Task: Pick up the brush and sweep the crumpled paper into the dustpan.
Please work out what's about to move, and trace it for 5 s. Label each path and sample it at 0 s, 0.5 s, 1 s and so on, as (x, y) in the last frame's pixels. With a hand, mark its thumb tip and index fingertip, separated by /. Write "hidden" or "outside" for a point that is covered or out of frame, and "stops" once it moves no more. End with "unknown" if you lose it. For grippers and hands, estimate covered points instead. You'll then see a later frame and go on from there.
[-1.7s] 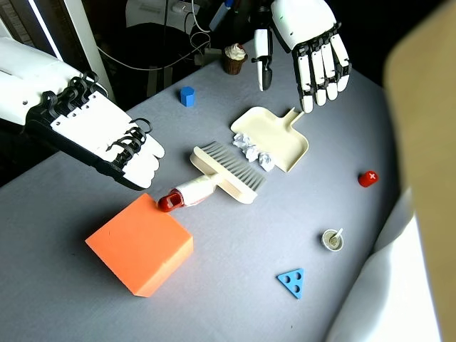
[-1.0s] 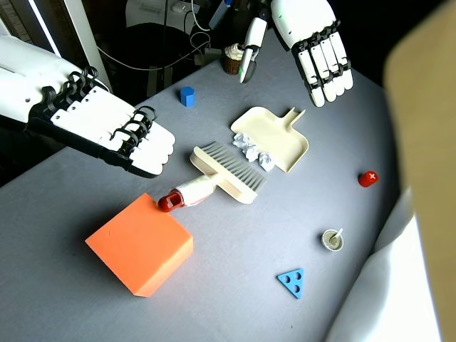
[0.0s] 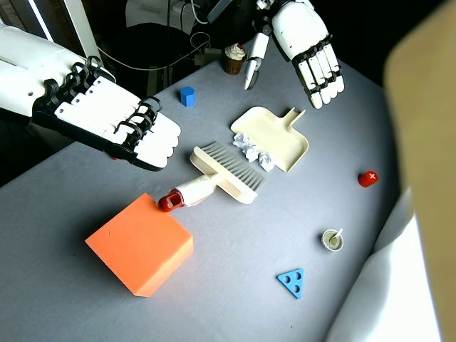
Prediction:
cream dustpan: (271, 138) (271, 138) (271, 138) (271, 138) (270, 138) (270, 137) (266, 135) (262, 133) (265, 133) (264, 137) (263, 141)
left robot hand: (116, 141)/(159, 166) (116, 141)/(159, 166) (116, 142)/(159, 167) (116, 142)/(159, 167) (116, 142)/(158, 168) (116, 142)/(158, 168) (120, 141)/(163, 166) (126, 140)/(174, 159) (126, 147)/(178, 150) (144, 160)/(193, 163) (164, 175)/(213, 182)
right robot hand: (248, 88)/(318, 108) (255, 93)/(312, 113) (262, 97)/(307, 118) (269, 102)/(301, 123) (271, 106)/(298, 123) (274, 110)/(294, 123) (275, 111)/(291, 123) (276, 110)/(290, 122) (282, 110)/(294, 122) (281, 114)/(294, 126) (281, 117)/(294, 130)

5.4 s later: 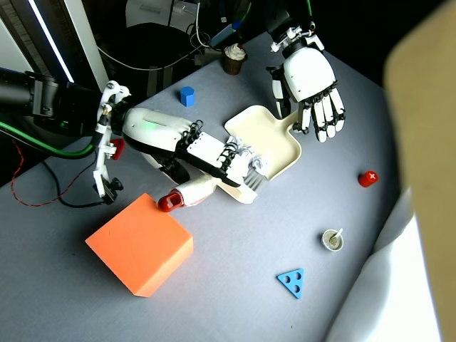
cream brush with red handle tip: (216, 176) (216, 176) (216, 177) (216, 177) (214, 175) (211, 173) (207, 176) (217, 168) (226, 159) (238, 146) (249, 133)
cream dustpan: (264, 140) (266, 142) (265, 144) (264, 144) (264, 144) (263, 146) stops
left robot hand: (185, 181)/(238, 185) (191, 183)/(246, 190) (192, 186)/(250, 197) (193, 188)/(251, 201) (195, 195)/(225, 202) (197, 210)/(182, 201) (195, 217)/(168, 196) (205, 209)/(188, 179) (220, 194)/(209, 163) (238, 179)/(226, 150) (254, 167)/(240, 139)
right robot hand: (284, 117)/(296, 130) (285, 118)/(298, 131) (283, 120)/(296, 132) (283, 120)/(296, 133) (282, 121)/(295, 133) (281, 122)/(295, 134) (280, 124)/(294, 136) stops

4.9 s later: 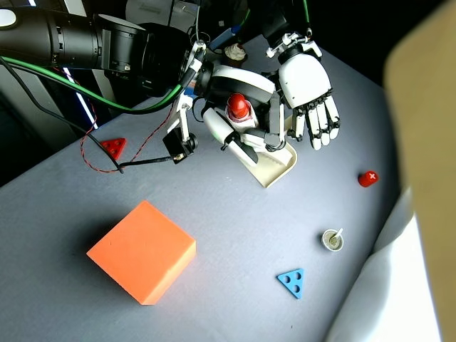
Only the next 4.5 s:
cream brush with red handle tip: (250, 132) (246, 137) (239, 140) (236, 137) (233, 135) (226, 132) (202, 129) (178, 127) (162, 155) (148, 190)
left robot hand: (255, 165)/(242, 138) (247, 176)/(233, 146) (238, 179)/(227, 152) (236, 177)/(224, 150) (234, 174)/(221, 148) (228, 172)/(213, 145) (202, 170)/(183, 137) (176, 168)/(154, 129) (152, 158)/(169, 147) (129, 146)/(195, 172)
right robot hand: (277, 125)/(291, 135) (277, 125)/(291, 135) (276, 125)/(291, 135) (277, 125)/(291, 136) (277, 125)/(291, 136) (277, 126)/(292, 137) (275, 126)/(296, 144) (273, 127)/(299, 150) (275, 121)/(307, 146) (278, 114)/(315, 139)

